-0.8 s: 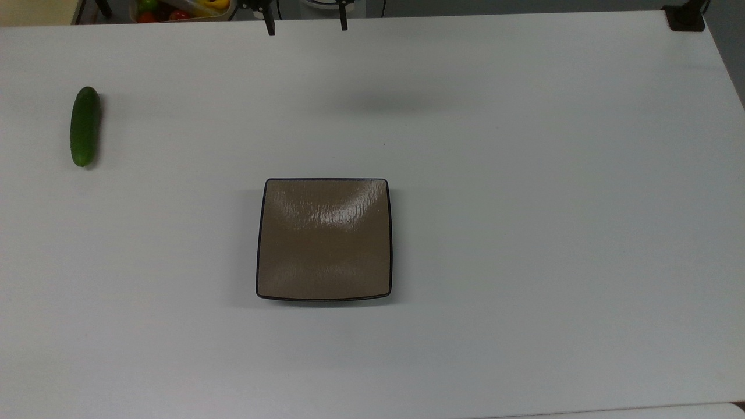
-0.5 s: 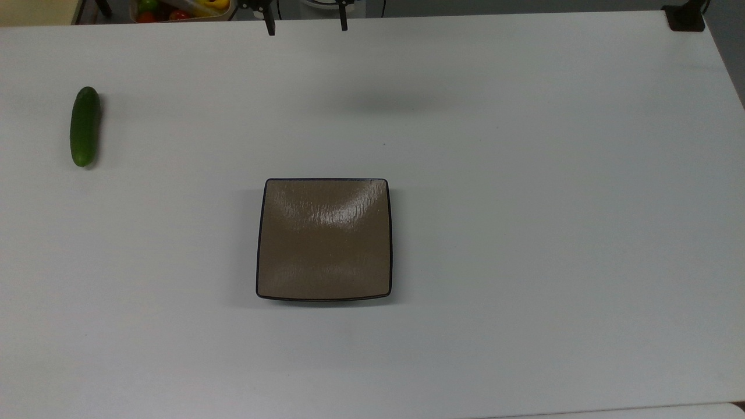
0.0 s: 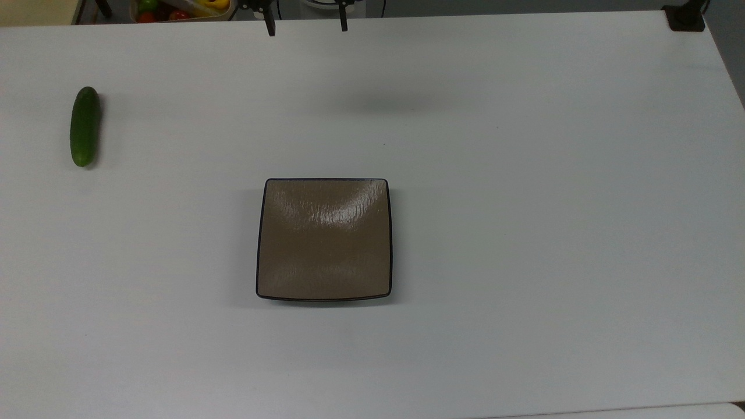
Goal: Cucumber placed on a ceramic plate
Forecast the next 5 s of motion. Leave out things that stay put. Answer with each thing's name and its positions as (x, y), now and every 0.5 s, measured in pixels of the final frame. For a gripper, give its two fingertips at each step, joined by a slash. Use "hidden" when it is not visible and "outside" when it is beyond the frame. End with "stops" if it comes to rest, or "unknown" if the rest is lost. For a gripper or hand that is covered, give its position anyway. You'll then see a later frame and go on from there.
green cucumber: (85, 126) (85, 126) (85, 126) (85, 126) (85, 126) (85, 126) (85, 126) (85, 126) (86, 125) (79, 120) (116, 80)
gripper: (274, 28)/(340, 23) (271, 25)/(334, 11) (214, 22)/(277, 9) (101, 33)/(164, 30) (61, 72)/(118, 77) (62, 109)/(115, 115) (60, 119)/(112, 125) (66, 125)/(109, 130) (74, 127)/(98, 129) (68, 123)/(92, 125) (90, 83)/(117, 82)

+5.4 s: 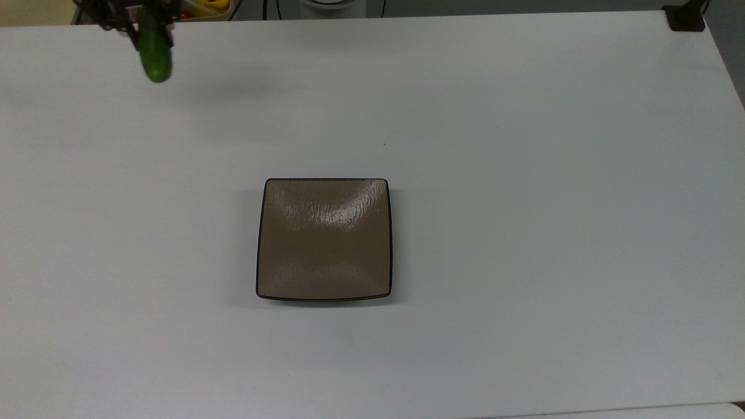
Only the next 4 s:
green cucumber: (153, 42) (229, 57) (277, 121) (304, 187) (321, 230) (324, 242) (325, 248) stops
gripper: (141, 46)/(168, 42) (215, 56)/(242, 50) (262, 122)/(290, 118) (297, 201)/(324, 198) (311, 236)/(337, 233) (310, 241)/(341, 237) (293, 227)/(350, 220) (272, 112)/(335, 102) outside

